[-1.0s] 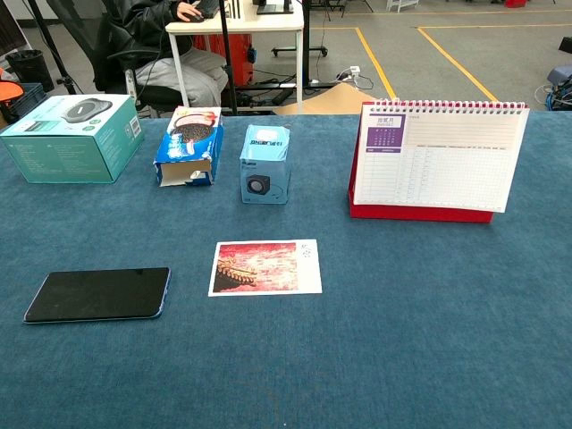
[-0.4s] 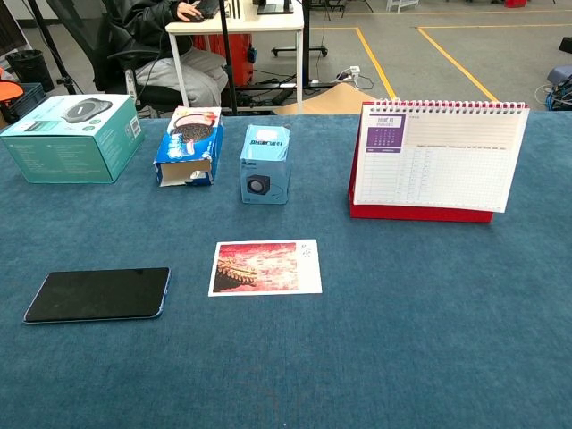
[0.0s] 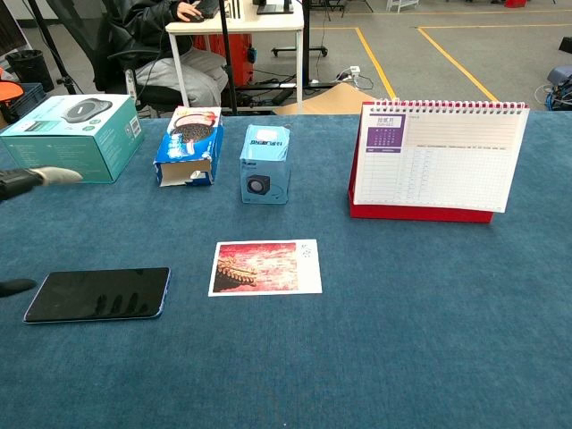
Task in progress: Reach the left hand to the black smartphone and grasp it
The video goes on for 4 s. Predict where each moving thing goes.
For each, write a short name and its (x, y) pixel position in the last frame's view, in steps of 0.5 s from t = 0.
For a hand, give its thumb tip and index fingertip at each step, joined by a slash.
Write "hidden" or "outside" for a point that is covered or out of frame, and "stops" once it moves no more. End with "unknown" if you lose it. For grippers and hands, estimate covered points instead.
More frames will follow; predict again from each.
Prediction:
black and blue smartphone: (100, 294) (100, 294) (100, 293) (101, 290) (99, 281) (87, 283) (89, 275) (96, 279) (96, 279)
robot hand: (35, 283)/(81, 177) (74, 320)/(126, 222) (92, 324)/(130, 235) (98, 318)/(134, 245) (88, 300)/(131, 255) (81, 283)/(131, 262) (92, 248)/(134, 210) (91, 243)/(123, 169) outside

